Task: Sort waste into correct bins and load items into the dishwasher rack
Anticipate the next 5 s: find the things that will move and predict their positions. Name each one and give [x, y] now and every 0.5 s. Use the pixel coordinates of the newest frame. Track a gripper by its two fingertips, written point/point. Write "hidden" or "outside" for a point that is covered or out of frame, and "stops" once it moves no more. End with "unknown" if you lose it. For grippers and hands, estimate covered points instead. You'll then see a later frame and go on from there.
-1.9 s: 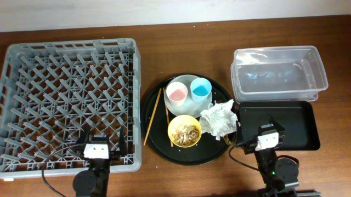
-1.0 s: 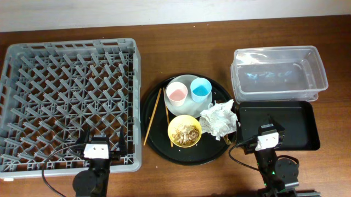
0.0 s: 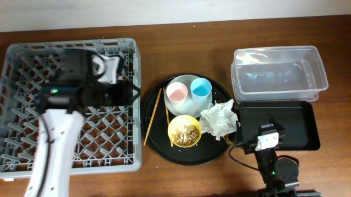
first wooden chopstick: [152, 117] [152, 117] [152, 117] [152, 117] [153, 117] [153, 117] [154, 117] [154, 117] [154, 117] [144, 110] [128, 97]
robot's left gripper: [129, 93]/[140, 93] [150, 107]/[165, 110] [149, 109]/[164, 112] [151, 110]/[160, 112] [152, 116]/[159, 118] [151, 117]/[159, 119] [151, 110]/[161, 111] [148, 112]/[160, 112] [152, 114]/[159, 114] [156, 118]/[156, 118] [129, 88]/[129, 88]

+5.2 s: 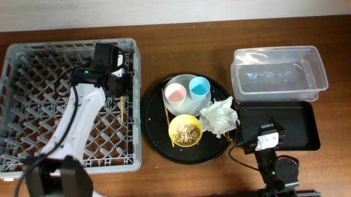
first wooden chopstick: [122, 92] [126, 93] hidden hidden [132, 97] stops
second wooden chopstick: [168, 117] [168, 117] [168, 117] [168, 117] [168, 117] [168, 117] [166, 118] [159, 109] [136, 96] [125, 94] [130, 100]
robot's left gripper: [122, 88]/[123, 88] [120, 92]/[133, 91] [121, 90]/[133, 89] [158, 106]/[163, 106] [162, 117]/[168, 117] [162, 119]/[168, 119] [163, 119]/[165, 119] [163, 113]/[163, 113] [125, 90]/[125, 90] [125, 91]/[125, 91] [120, 92]/[129, 92]

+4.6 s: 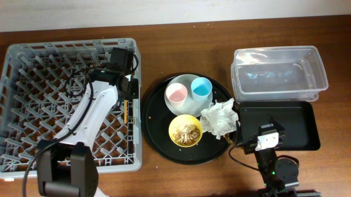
second wooden chopstick: [126, 94] [131, 102] stops
crumpled white napkin: [219, 119] [219, 119] [219, 119] [219, 119] [220, 118] [225, 100] [230, 81] [241, 61] [258, 73] [261, 80] [261, 79]
gold and brown wrapper: [226, 134] [226, 134] [226, 134] [226, 134] [226, 133] [232, 116] [237, 99] [246, 81] [261, 80] hidden hidden
robot's left gripper: [125, 93]/[125, 93] [119, 93]/[129, 92] [110, 87]/[139, 83] stops
robot's right gripper: [238, 122]/[267, 115] [238, 122]/[267, 115] [237, 122]/[265, 115] [243, 126]/[275, 113] [224, 120]/[244, 113] [214, 121]/[233, 122] [222, 130]/[223, 130] [249, 72]/[249, 72] [254, 76]/[268, 82] [249, 70]/[267, 74] [196, 123]/[202, 120]

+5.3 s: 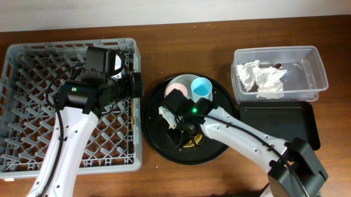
yellow bowl: [185, 131] [192, 129] [199, 128] hidden [203, 131] [228, 123] [253, 116] [268, 118] [276, 109] [282, 107] [277, 109]
food scraps: hidden hidden hidden hidden hidden [246, 119] [255, 121] [272, 125] [276, 127] [279, 128] [280, 128]
robot's right gripper: [172, 144]/[177, 140] [173, 144]/[178, 140] [193, 142]/[198, 139] [190, 137]/[195, 135] [193, 139]/[193, 139] [201, 128]/[201, 128] [253, 107]/[253, 107] [272, 112]/[272, 112] [281, 101]/[281, 101] [297, 101]/[297, 101] [293, 104]/[293, 104]

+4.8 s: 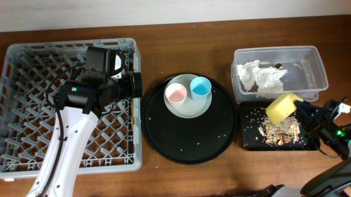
yellow bowl: [284, 108] [268, 111] [218, 127] [209, 132] [199, 138] [191, 142] stops
pink cup: [176, 95] [176, 95] [176, 95] hidden hidden hidden [192, 85] [187, 81] [181, 79] [173, 71] [126, 80]
robot's left gripper: [111, 87]/[140, 84] [111, 87]/[140, 84] [111, 87]/[140, 84] [111, 87]/[140, 84] [111, 87]/[140, 84] [111, 87]/[140, 84] [111, 87]/[140, 84] [171, 80]/[181, 91] [178, 86]/[177, 97] [172, 80]/[171, 88] [113, 97]/[126, 93]
robot's right gripper: [295, 102]/[295, 102] [271, 102]/[271, 102] [198, 133]/[198, 133] [175, 142]/[184, 137] [163, 102]/[172, 96] [168, 102]/[168, 102] [188, 90]/[188, 90] [201, 88]/[201, 88] [191, 84]/[191, 84] [201, 67]/[201, 59] [219, 87]/[227, 86]

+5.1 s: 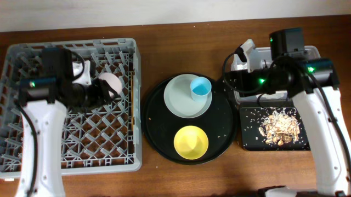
pink cup: [110, 85] [108, 66] [116, 70] [120, 80] [120, 83] [120, 84] [120, 84] [120, 84] hidden hidden hidden
blue cup: [201, 88] [201, 88] [201, 88] [201, 88] [201, 88] [201, 88] [201, 88] [207, 84] [212, 79] [201, 86] [197, 86]
robot's left gripper: [101, 102]/[114, 96] [102, 77]/[115, 72] [110, 80]/[124, 76] [106, 84]/[128, 77] [110, 84]/[131, 79] [118, 83]/[137, 79] [118, 83]/[139, 78] [122, 82]/[143, 77] [149, 65]/[164, 84] [186, 80]/[189, 108] [191, 85]/[192, 110]
robot's right gripper: [214, 88]/[235, 84] [211, 88]/[233, 87] [211, 88]/[233, 87] [211, 88]/[233, 87] [211, 88]/[233, 86] [192, 87]/[206, 82] [188, 94]/[194, 91] [196, 92]/[196, 92] [223, 83]/[223, 82] [215, 98]/[215, 98] [215, 96]/[215, 96]

